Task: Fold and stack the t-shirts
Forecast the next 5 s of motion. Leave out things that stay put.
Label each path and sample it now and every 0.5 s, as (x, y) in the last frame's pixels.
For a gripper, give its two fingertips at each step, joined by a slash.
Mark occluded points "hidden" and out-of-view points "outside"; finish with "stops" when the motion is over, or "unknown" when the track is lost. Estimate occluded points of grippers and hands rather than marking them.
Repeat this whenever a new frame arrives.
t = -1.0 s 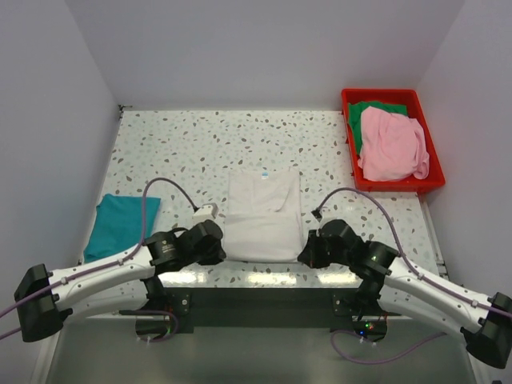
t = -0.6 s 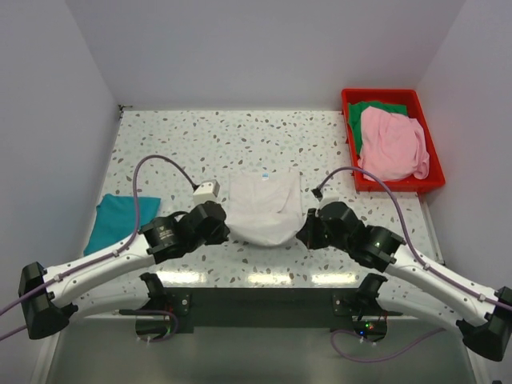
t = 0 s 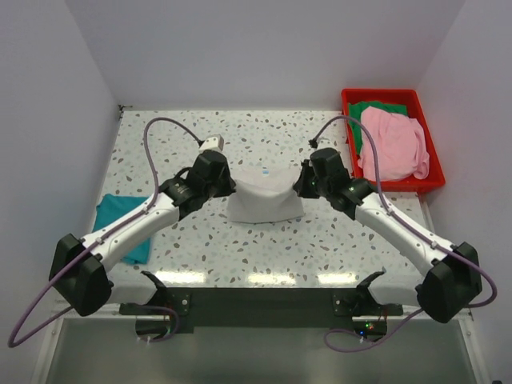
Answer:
white t-shirt: (265, 196) (264, 174) (263, 168) (264, 168) (265, 169) (264, 170) (232, 170) (174, 176) (144, 190) (137, 188) (133, 185)
robot's left gripper: (233, 183)/(233, 183) (234, 139)/(235, 139) (219, 141)/(233, 135) (221, 159)/(239, 153) (227, 172)/(243, 167) (249, 178)/(250, 178) (205, 161)/(205, 161) (138, 175)/(138, 175) (121, 186)/(121, 186) (115, 178)/(115, 178) (110, 172)/(110, 172)
robot's right gripper: (296, 186)/(296, 186) (289, 146)/(291, 146) (285, 144)/(302, 148) (288, 164)/(298, 166) (295, 174)/(302, 175) (293, 172)/(303, 174) (288, 153)/(303, 156) (274, 162)/(290, 163) (269, 165)/(284, 166) stops

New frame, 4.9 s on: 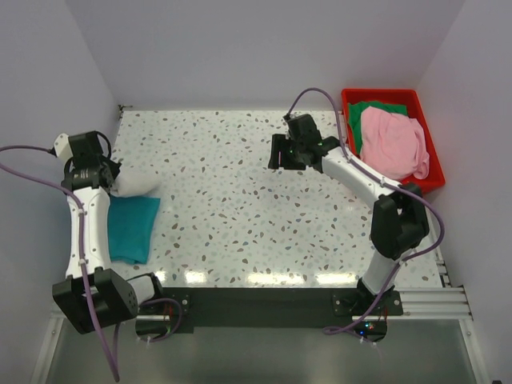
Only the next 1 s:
white t-shirt: (134, 182) (132, 199) (131, 215)
robot's left gripper: (110, 173)/(111, 172) (105, 199)/(112, 188) (105, 215)/(122, 188)
robot's right gripper: (269, 166)/(285, 166) (272, 176)/(287, 175) (276, 186)/(292, 186)

